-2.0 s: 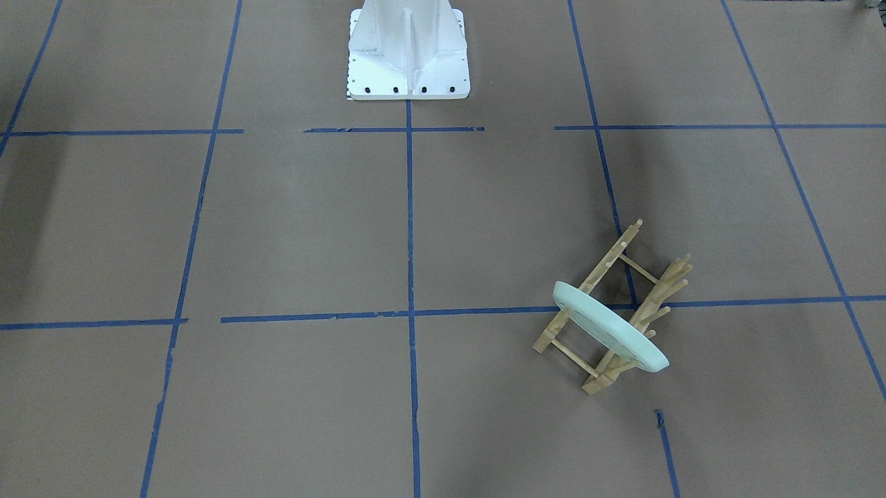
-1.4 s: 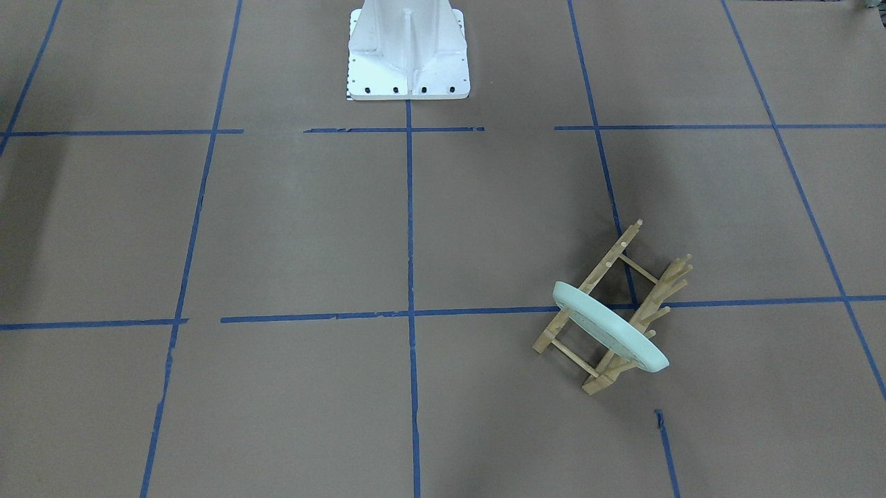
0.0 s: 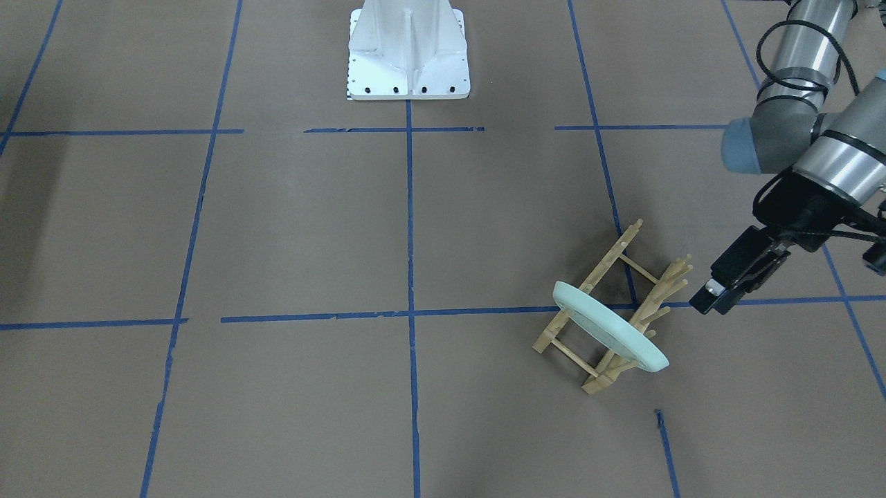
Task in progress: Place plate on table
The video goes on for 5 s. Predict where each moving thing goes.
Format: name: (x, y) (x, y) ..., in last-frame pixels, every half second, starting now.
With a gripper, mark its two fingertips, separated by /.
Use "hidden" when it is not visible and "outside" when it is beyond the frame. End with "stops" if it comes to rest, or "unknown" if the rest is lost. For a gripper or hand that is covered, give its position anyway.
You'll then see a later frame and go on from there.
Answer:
pale green plate: (611, 326) (611, 326) (611, 326) (611, 326) (610, 325) (607, 323) (613, 317) (630, 298) (656, 268) (638, 241) (584, 217)
robot's left gripper: (718, 309)/(699, 307) (643, 304)/(635, 308) (618, 303)/(607, 306) (598, 311)/(590, 314) (595, 314)/(590, 315) (594, 314)/(593, 314) (605, 301)/(605, 301) (635, 286)/(635, 285) (677, 254)/(677, 254) (630, 194)/(630, 194) (517, 155)/(515, 155)

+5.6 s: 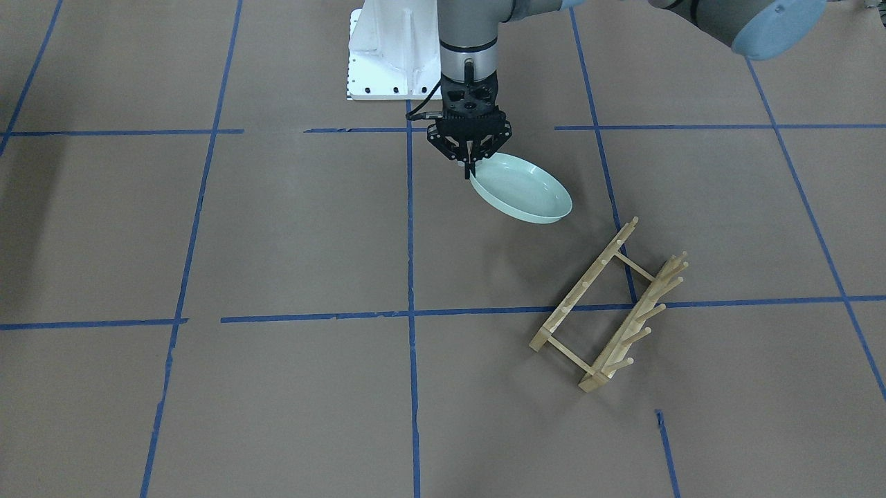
pale green plate: (521, 188) (517, 212) (514, 229) (512, 237) stops
robot's left gripper: (470, 177)/(469, 177) (471, 199)/(470, 199) (478, 205)/(459, 203) (479, 177)/(430, 171) (584, 183)/(521, 178) (801, 202)/(734, 192) outside outside outside stops

